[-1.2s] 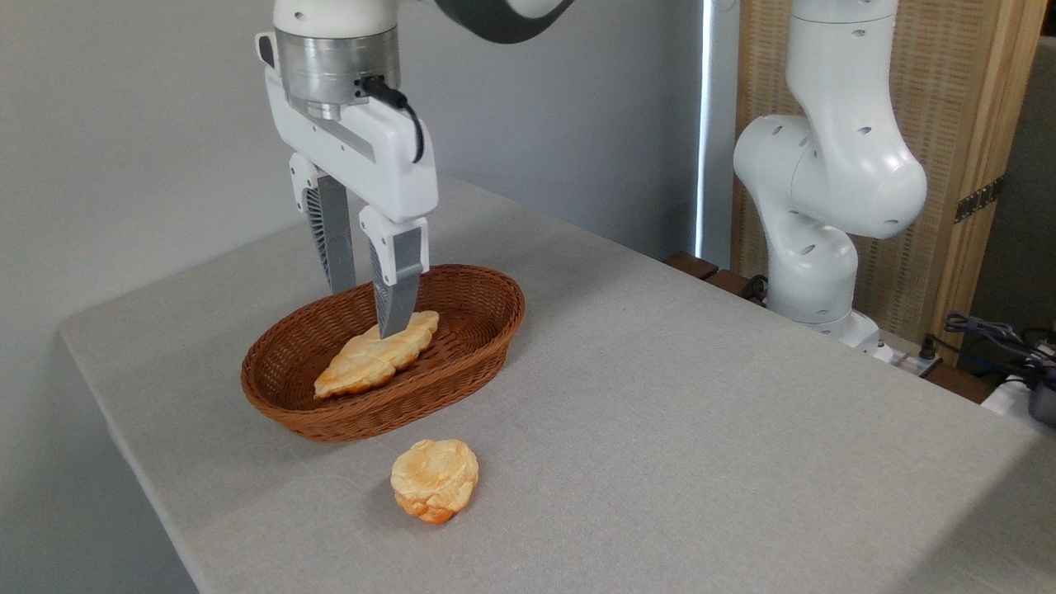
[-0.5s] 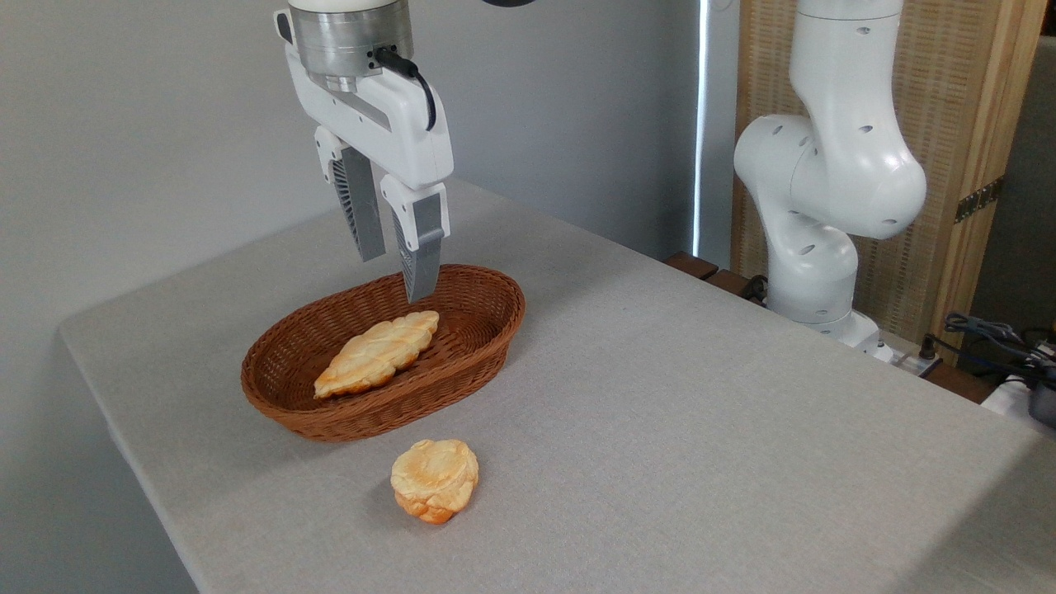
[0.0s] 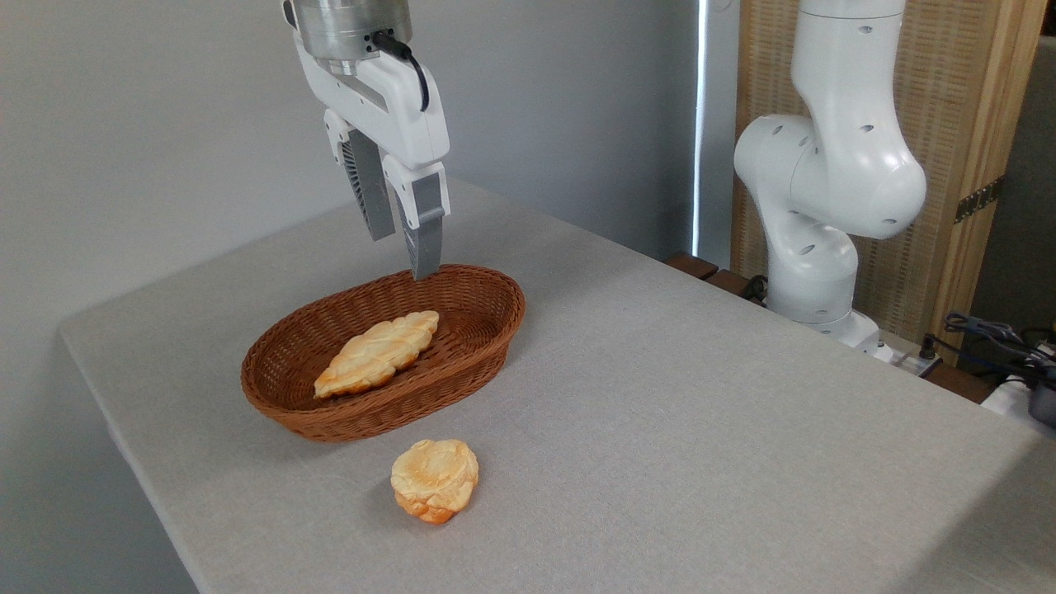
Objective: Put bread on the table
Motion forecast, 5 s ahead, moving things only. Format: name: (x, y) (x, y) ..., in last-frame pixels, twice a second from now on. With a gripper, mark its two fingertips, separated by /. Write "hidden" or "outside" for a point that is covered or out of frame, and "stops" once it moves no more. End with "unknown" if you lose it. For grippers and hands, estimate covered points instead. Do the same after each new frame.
leaf-shaped golden bread: (376, 353) (376, 353) (376, 353) (376, 353) (376, 355) (376, 355) (373, 354) (370, 332) (417, 339) (514, 397) (548, 424)
robot gripper: (422, 276)/(381, 238) (420, 304)/(384, 266) (419, 333)/(388, 295) (415, 354)/(388, 316) (410, 366)/(385, 326) (408, 365)/(386, 333) (403, 358)/(382, 327) (401, 332)/(380, 303) (452, 333)/(425, 305) (546, 376)/(506, 344) (522, 368)/(476, 327)

